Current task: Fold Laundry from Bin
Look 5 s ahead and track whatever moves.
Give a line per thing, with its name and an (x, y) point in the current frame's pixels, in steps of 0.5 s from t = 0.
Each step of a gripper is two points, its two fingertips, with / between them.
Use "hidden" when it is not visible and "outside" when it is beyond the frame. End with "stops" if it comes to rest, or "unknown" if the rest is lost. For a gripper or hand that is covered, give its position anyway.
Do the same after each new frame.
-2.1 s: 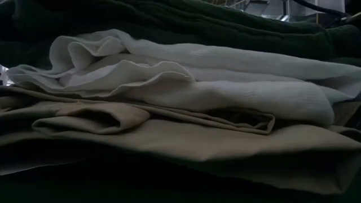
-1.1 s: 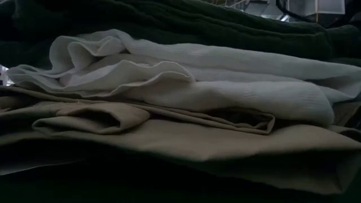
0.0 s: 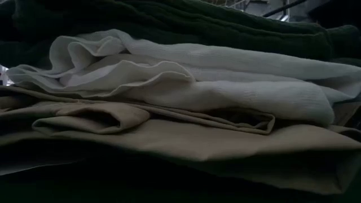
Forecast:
stack of folded clothes: (183, 93) (184, 92) (184, 89) (181, 79) (178, 62) (174, 46) (174, 35) (177, 30) (181, 25) stops
robot's left gripper: (64, 133)/(70, 127) (68, 130)/(74, 124) (87, 126)/(94, 118) (108, 109)/(108, 108) (115, 80)/(115, 79) (133, 38)/(133, 37) (143, 26)/(143, 26) (151, 22)/(151, 22) (164, 6)/(164, 6) (169, 2)/(169, 2) (170, 8)/(170, 8)
robot's right gripper: (319, 120)/(330, 132) (301, 143)/(312, 157) (265, 114)/(275, 133) (228, 78)/(237, 100) (227, 50)/(234, 74) (216, 30)/(222, 52) (208, 14)/(212, 34) (205, 9)/(207, 26) outside/(197, 9) outside/(191, 7) (190, 4)/(192, 17)

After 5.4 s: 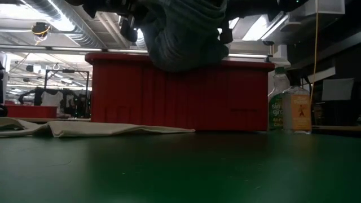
stack of folded clothes: (184, 24) (183, 19) (182, 13) (182, 8) (182, 12) (179, 20) (177, 35) (179, 63) hidden hidden hidden
robot's left gripper: (171, 6)/(171, 6) outside outside outside (171, 1)/(171, 1) (167, 15)/(167, 15) (165, 40)/(165, 40) (162, 71)/(162, 71) (157, 93)/(158, 93) (149, 100)/(152, 98) (143, 103)/(146, 100)
robot's right gripper: outside/(190, 10) outside/(190, 5) outside outside outside/(192, 2) (190, 10)/(191, 20) (191, 31)/(192, 39) (194, 62)/(197, 69) (201, 81)/(205, 88) (204, 88)/(208, 94) (209, 90)/(214, 96)

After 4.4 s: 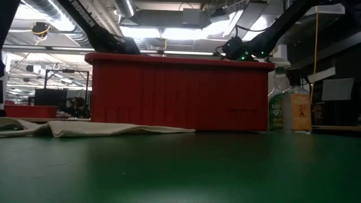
robot's left gripper: (152, 99)/(154, 97) (143, 103)/(146, 100) (143, 102)/(146, 100) (144, 89)/(147, 86) (145, 87)/(148, 84) (147, 81)/(150, 78) (163, 63)/(165, 59) (171, 85)/(174, 84) (168, 104)/(171, 103) (167, 81)/(170, 80) (161, 88)/(164, 88)
robot's right gripper: (203, 87)/(208, 93) (209, 90)/(214, 96) (209, 91)/(214, 96) (211, 82)/(216, 87) (212, 67)/(217, 72) (199, 55)/(202, 61) (193, 59)/(197, 64) (189, 90)/(194, 93) (189, 102)/(194, 105) (184, 72)/(189, 76) (191, 92)/(197, 93)

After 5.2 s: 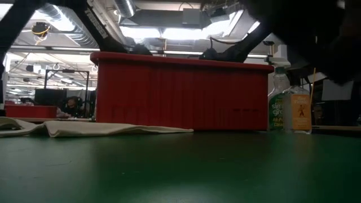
robot's left gripper: (161, 101)/(164, 100) (160, 91)/(163, 90) (161, 44)/(164, 42) outside outside (105, 6)/(105, 6) (99, 34)/(99, 34) stops
robot's right gripper: (193, 101)/(198, 102) (192, 90)/(197, 92) (194, 42)/(197, 47) outside outside outside (265, 33)/(264, 36) (283, 96)/(282, 97) (297, 115)/(296, 116) (290, 81)/(288, 83) (293, 46)/(290, 49)

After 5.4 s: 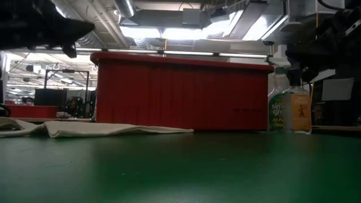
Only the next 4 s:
robot's left gripper: (96, 28)/(96, 27) (95, 25)/(94, 25) (94, 25)/(94, 25) (95, 27)/(95, 27) (95, 48)/(95, 47) stops

